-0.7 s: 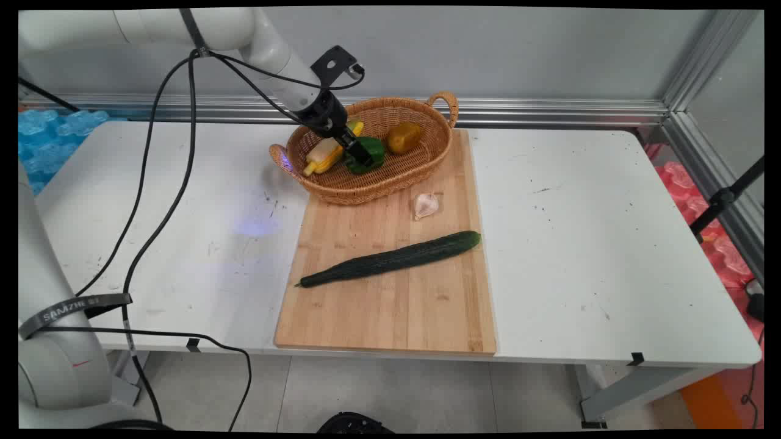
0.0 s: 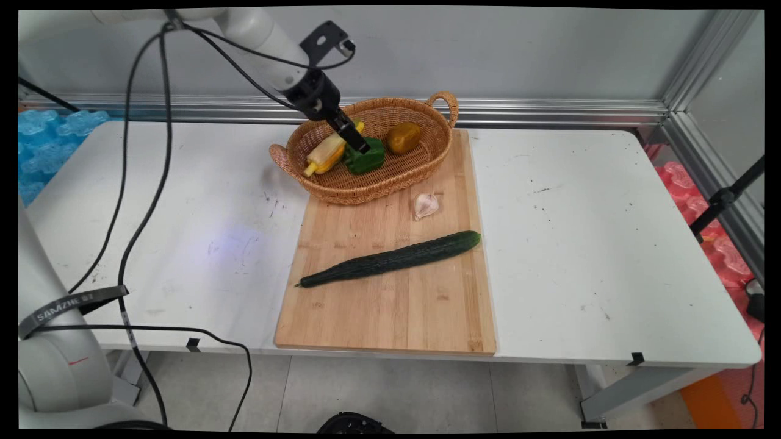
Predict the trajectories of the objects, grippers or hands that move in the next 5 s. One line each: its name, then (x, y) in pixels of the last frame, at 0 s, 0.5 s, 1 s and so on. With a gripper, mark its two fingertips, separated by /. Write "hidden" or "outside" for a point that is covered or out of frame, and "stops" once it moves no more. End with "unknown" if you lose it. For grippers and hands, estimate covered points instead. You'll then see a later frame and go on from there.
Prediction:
long green cucumber: (390, 260) (390, 260) (390, 260) (390, 260) (390, 260) (390, 260) (390, 260) (390, 261) (384, 240) (385, 179) (389, 153)
black robot gripper: (365, 150)/(361, 135) (358, 170)/(355, 147) (352, 189)/(349, 159) (348, 210)/(345, 172) (379, 246)/(374, 205) (400, 269)/(393, 232) (410, 279)/(401, 249) (405, 274)/(400, 253) (397, 249)/(393, 231) (396, 187)/(393, 171) (399, 160)/(395, 145)

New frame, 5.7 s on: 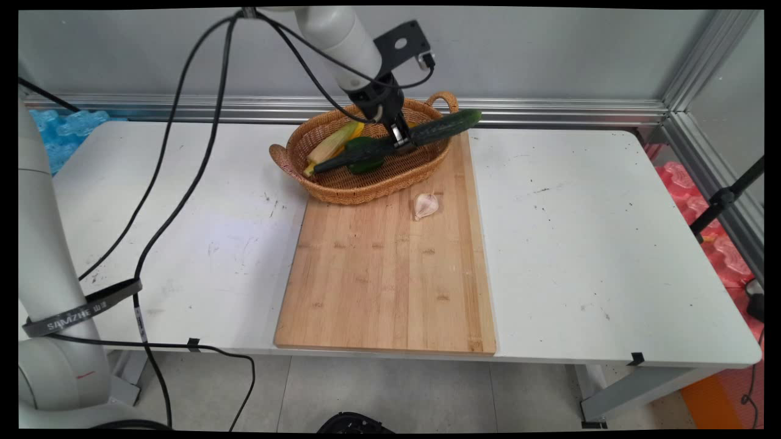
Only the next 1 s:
black robot gripper: (405, 150)/(400, 138) (407, 159)/(400, 141) (410, 168)/(400, 145)

